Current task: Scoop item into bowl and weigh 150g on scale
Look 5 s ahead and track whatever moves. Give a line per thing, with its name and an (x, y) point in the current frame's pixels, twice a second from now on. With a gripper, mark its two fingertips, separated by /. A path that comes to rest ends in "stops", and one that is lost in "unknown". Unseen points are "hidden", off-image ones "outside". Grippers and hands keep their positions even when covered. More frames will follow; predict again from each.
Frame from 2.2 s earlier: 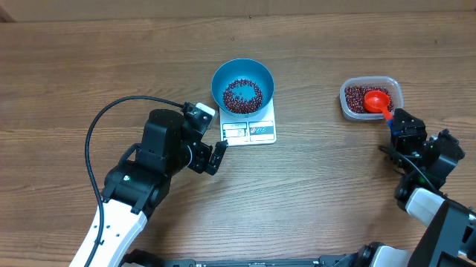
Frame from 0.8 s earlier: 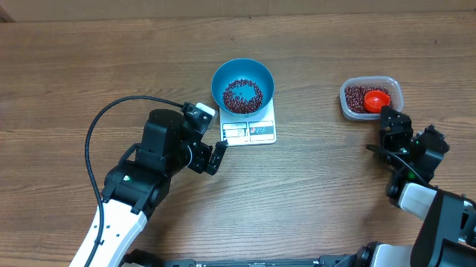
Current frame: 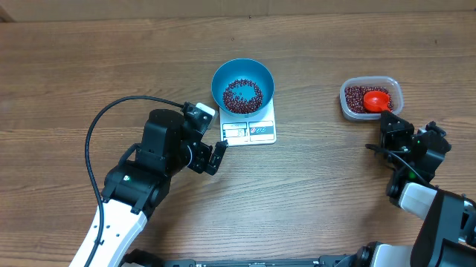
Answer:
orange measuring scoop: (379, 105) (379, 105) (376, 104) (367, 100) (368, 95) (385, 78) hidden hidden hidden hidden hidden
robot's right gripper: (385, 114)/(385, 118) (385, 116)/(385, 116) (381, 117)/(381, 118) (373, 112)/(374, 112) (377, 104)/(377, 104) (398, 86)/(398, 86) (395, 96)/(395, 96) (382, 99)/(382, 100) stops

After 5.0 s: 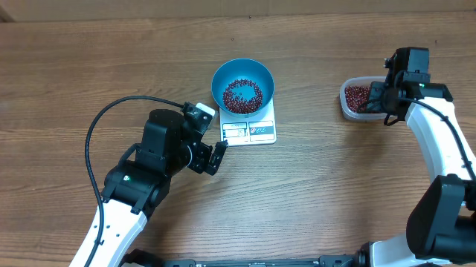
robot's right gripper: (382, 101)/(382, 101) (370, 102)/(370, 102) (373, 102)/(373, 102) (375, 103)/(375, 103) (374, 103)/(374, 103) (382, 108)/(382, 108) (378, 108)/(378, 108) (381, 110)/(381, 110) (392, 109)/(392, 109) stops

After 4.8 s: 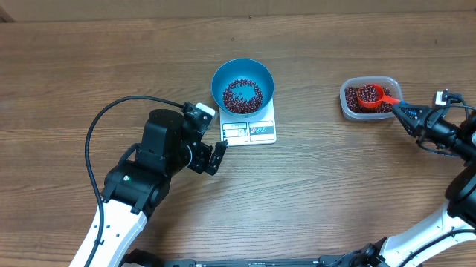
orange measuring scoop: (375, 97) (373, 96) (335, 91) (296, 97) (278, 98) (273, 91) (261, 84) (256, 80) stops
robot's right gripper: (392, 109)/(392, 109) (390, 108)/(390, 108) (353, 102)/(353, 102) (312, 107)/(312, 107) (300, 105)/(300, 105) (299, 94)/(299, 95) (279, 89)/(279, 89) (277, 81)/(277, 81) (278, 80)/(278, 80) (276, 83)/(276, 83) (274, 79)/(274, 79)

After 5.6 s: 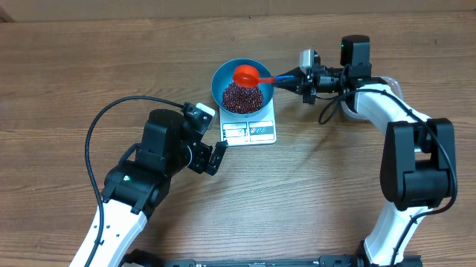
orange measuring scoop: (253, 77) (261, 69) (291, 70) (334, 73) (366, 75) hidden hidden hidden hidden (364, 99) (365, 98)
robot's right gripper: (274, 80)/(274, 80) (282, 70)/(282, 70) (304, 72)/(304, 72) (343, 83)/(343, 83) (394, 85)/(394, 85) (385, 93)/(385, 93) (382, 96)/(382, 96) (387, 96)/(387, 96) (385, 101)/(385, 101) (368, 104)/(368, 104) (376, 101)/(376, 101)

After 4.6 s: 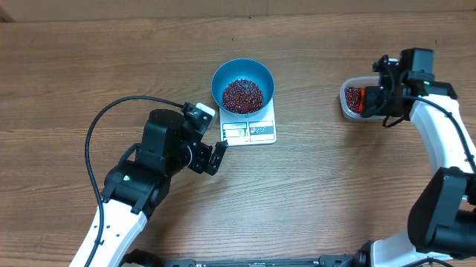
orange measuring scoop: (364, 99) (366, 97) (365, 97) (364, 98) (367, 99) (368, 98) (379, 96) (376, 84) (300, 90) (271, 94) (263, 87)
robot's right gripper: (368, 103)/(368, 103) (375, 101)/(375, 101) (370, 103)/(370, 103) (373, 104)/(373, 104) (379, 106)/(379, 106) (382, 104)/(382, 104) (394, 106)/(394, 106) (390, 96)/(390, 96) (325, 97)/(325, 97) (291, 99)/(291, 99) (282, 89)/(282, 89)

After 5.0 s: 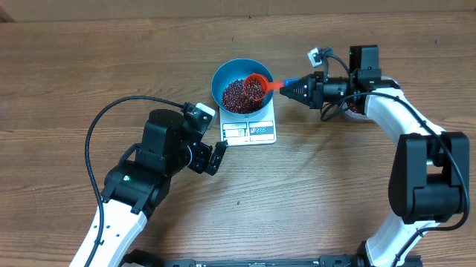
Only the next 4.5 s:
orange measuring scoop: (263, 87) (259, 83) (258, 72) (259, 65) (260, 63) (284, 59) (329, 66) (380, 79) hidden hidden
robot's right gripper: (282, 89)/(282, 89) (276, 88)/(276, 88) (278, 76)/(278, 76) (279, 69)/(279, 69) (279, 70)/(279, 70) (295, 62)/(295, 62) (348, 71)/(348, 71) (393, 95)/(393, 95) (382, 105)/(382, 105) (394, 105)/(394, 105)

